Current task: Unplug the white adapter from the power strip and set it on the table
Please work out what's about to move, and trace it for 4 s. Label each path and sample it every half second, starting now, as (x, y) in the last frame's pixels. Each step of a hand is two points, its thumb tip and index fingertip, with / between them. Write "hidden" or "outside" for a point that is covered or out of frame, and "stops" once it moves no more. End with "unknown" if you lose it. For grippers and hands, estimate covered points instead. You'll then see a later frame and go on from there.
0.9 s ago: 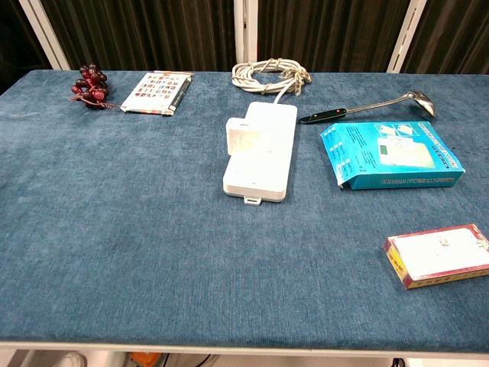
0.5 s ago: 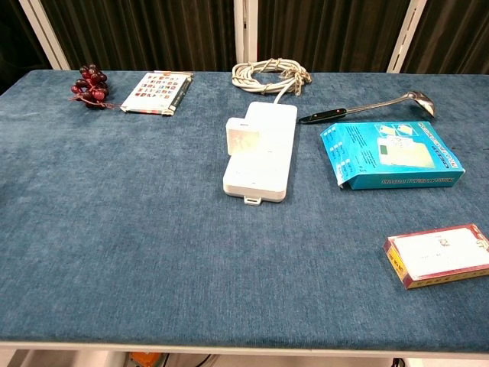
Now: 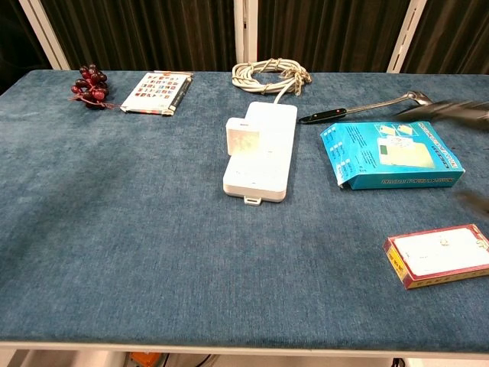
white power adapter: (243, 138) (243, 138) (243, 138) (242, 137) (241, 136) (240, 136) (233, 124) (212, 100) (200, 116)
left robot hand: outside (182, 138)/(230, 90) (221, 150)/(265, 113) (235, 151)/(266, 129) (242, 149)/(262, 136) (244, 148)/(260, 136) (239, 135)/(254, 121) (219, 112)/(231, 96) (156, 122)/(193, 70)
right robot hand: (455, 196)/(394, 117) (309, 211)/(256, 154) (295, 224)/(246, 170) (286, 230)/(239, 177) (283, 228)/(236, 177) (282, 224)/(236, 177) (281, 223)/(236, 178) (287, 219)/(241, 171) (325, 177)/(274, 105)

